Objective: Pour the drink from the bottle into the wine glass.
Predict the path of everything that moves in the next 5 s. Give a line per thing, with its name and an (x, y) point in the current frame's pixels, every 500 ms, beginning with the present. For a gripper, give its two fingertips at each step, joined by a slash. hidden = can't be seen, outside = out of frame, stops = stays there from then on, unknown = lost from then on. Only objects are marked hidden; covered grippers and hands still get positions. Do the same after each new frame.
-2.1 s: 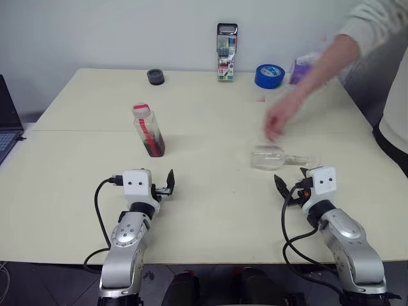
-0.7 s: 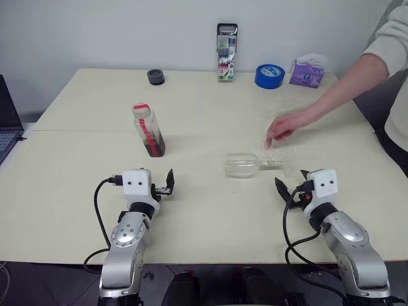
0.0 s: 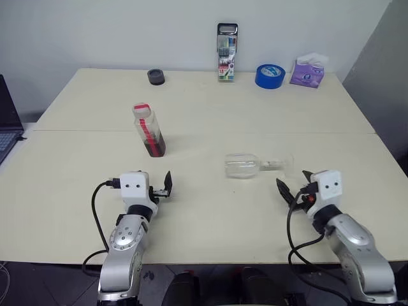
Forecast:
clear bottle with red stripe and dark drink: (150, 133) (150, 133) (151, 132) (151, 132) (152, 132) (153, 132) (156, 132) (159, 132) (193, 138) (216, 146) (217, 145)
white bottle cap with red stripe: (142, 110) (142, 110) (143, 109) (143, 109) (144, 109) (145, 109) (149, 109) (152, 109) (190, 113) (215, 118) (216, 117)
left gripper: (140, 170)/(170, 171) (137, 156)/(166, 157) (135, 138)/(164, 139) (135, 128)/(163, 128) (134, 122)/(162, 122) (138, 120)/(164, 120) (143, 119)/(165, 119) (148, 118)/(166, 117) (189, 122)/(203, 129) (218, 127)/(227, 142) (220, 126)/(230, 140)
right gripper: (276, 178)/(302, 170) (265, 158)/(286, 143) (247, 139)/(262, 117) (241, 139)/(256, 116) (240, 138)/(255, 115) (239, 138)/(254, 115) (237, 138)/(252, 115) (235, 139)/(251, 116) (214, 130)/(231, 106) (199, 126)/(217, 103) (201, 123)/(216, 105)

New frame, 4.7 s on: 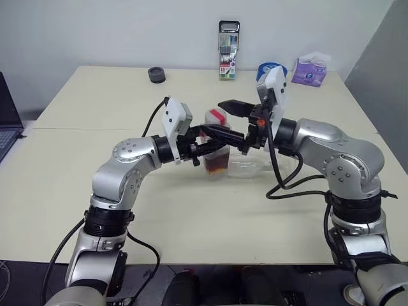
clear bottle with red stripe and dark drink: (216, 145) (217, 145) (218, 151) (215, 157) (216, 154) (217, 150) (216, 149) (216, 159) (215, 158) (215, 154) (215, 153)
white bottle cap with red stripe: (215, 117) (216, 117) (216, 121) (214, 129) (215, 126) (217, 124) (215, 123) (216, 131) (214, 129) (213, 126) (214, 125)
left gripper: (219, 127)/(228, 142) (221, 125)/(231, 139) (223, 131)/(234, 147) (223, 138)/(231, 154) (221, 135)/(230, 151) (221, 132)/(230, 148) (221, 130)/(232, 145) (224, 140)/(233, 156) (222, 138)/(231, 154) (221, 135)/(230, 151) (221, 134)/(231, 149)
right gripper: (200, 127)/(217, 105) (203, 120)/(215, 105) (205, 126)/(209, 110) (230, 152)/(227, 122) (217, 143)/(226, 114) (202, 133)/(221, 107) (202, 124)/(211, 110) (206, 136)/(207, 118) (212, 141)/(218, 114) (203, 140)/(218, 111) (201, 131)/(213, 114)

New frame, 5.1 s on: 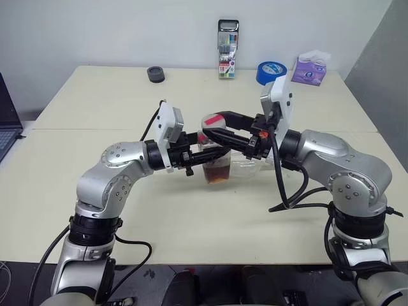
clear bottle with red stripe and dark drink: (215, 152) (216, 162) (214, 158) (215, 155) (215, 154) (214, 154) (214, 154) (214, 154) (215, 153) (216, 157) (221, 157)
white bottle cap with red stripe: (214, 124) (216, 135) (214, 131) (215, 127) (215, 126) (214, 127) (214, 127) (214, 125) (223, 115) (262, 97) (309, 150)
left gripper: (221, 134)/(231, 149) (224, 146)/(232, 162) (222, 141)/(230, 157) (221, 137)/(230, 153) (221, 136)/(231, 152) (221, 136)/(230, 152) (221, 136)/(230, 152) (221, 136)/(230, 152) (222, 136)/(232, 152) (223, 140)/(232, 157) (228, 141)/(237, 157)
right gripper: (201, 130)/(213, 114) (218, 145)/(217, 120) (229, 151)/(233, 122) (196, 137)/(213, 107) (202, 135)/(218, 106) (202, 141)/(216, 111) (197, 137)/(210, 110) (195, 127)/(205, 108) (206, 118)/(212, 100) (246, 94)/(257, 84) (299, 146)/(313, 141)

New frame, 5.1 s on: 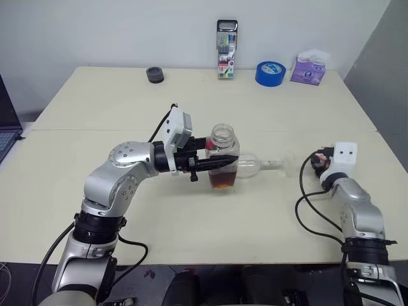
clear bottle with red stripe and dark drink: (222, 157) (222, 157) (204, 147) (168, 128) (136, 117) (137, 131) stops
left gripper: (229, 141)/(238, 157) (229, 140)/(237, 157) (208, 132)/(219, 145) (164, 115)/(180, 119) (125, 105)/(145, 104) (126, 118)/(144, 118) (125, 119)/(146, 120) (123, 127)/(152, 129) (132, 152)/(161, 156) (182, 169)/(201, 187) (191, 173)/(207, 195)
right gripper: (313, 159)/(328, 157) (312, 161)/(332, 159) (292, 149)/(315, 142) (254, 130)/(271, 111) (224, 117)/(236, 89) (221, 126)/(233, 99) (221, 124)/(233, 97) (221, 122)/(235, 96) (229, 134)/(244, 108) (263, 176)/(272, 145) (261, 180)/(260, 151)

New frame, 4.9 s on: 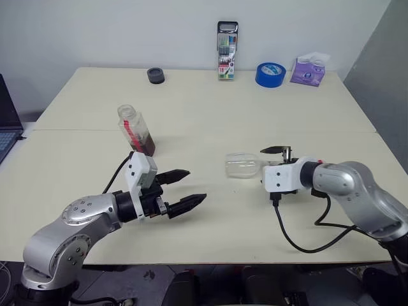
clear bottle with red stripe and dark drink: (136, 131) (136, 131) (136, 131) (136, 132) (134, 133) (132, 135) (134, 136) (132, 138) (132, 138) (133, 137) (135, 135)
clear wine glass: (258, 166) (258, 166) (258, 166) (257, 166) (237, 151) (212, 132) (209, 130) (207, 131) (207, 131) (210, 131) (213, 131)
left gripper: (191, 172)/(207, 194) (192, 175)/(208, 197) (192, 175)/(208, 198) (193, 177)/(209, 199) (176, 183)/(197, 201) (154, 191)/(182, 203) (145, 194)/(175, 204) (146, 190)/(176, 200) (144, 185)/(174, 195) (135, 180)/(165, 188) (127, 175)/(157, 180)
right gripper: (260, 180)/(259, 151) (262, 179)/(262, 152) (265, 177)/(264, 150) (264, 169)/(263, 158) (241, 157)/(243, 151) (212, 144)/(219, 141) (205, 143)/(214, 140) (203, 143)/(212, 140) (205, 146)/(214, 142) (218, 160)/(228, 147) (231, 174)/(242, 152)

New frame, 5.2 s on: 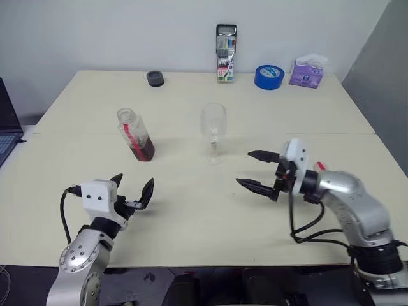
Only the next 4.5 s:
clear bottle with red stripe and dark drink: (136, 135) (136, 133) (137, 133) (137, 132) (136, 132) (142, 126) (165, 92) (179, 87) (183, 87) (185, 82)
left gripper: (123, 173)/(153, 177) (121, 153)/(151, 159) (119, 139)/(149, 146) (118, 134)/(147, 141) (123, 128)/(151, 131) (134, 119)/(155, 125) (162, 80)/(181, 98) (180, 75)/(193, 95) (182, 72)/(187, 97) (186, 66)/(187, 92)
right gripper: (236, 179)/(247, 154) (230, 172)/(240, 145) (228, 165)/(240, 139) (227, 162)/(241, 135) (227, 161)/(242, 135) (231, 152)/(248, 129) (233, 128)/(256, 107) (227, 123)/(251, 103) (223, 138)/(247, 115) (222, 136)/(247, 113)

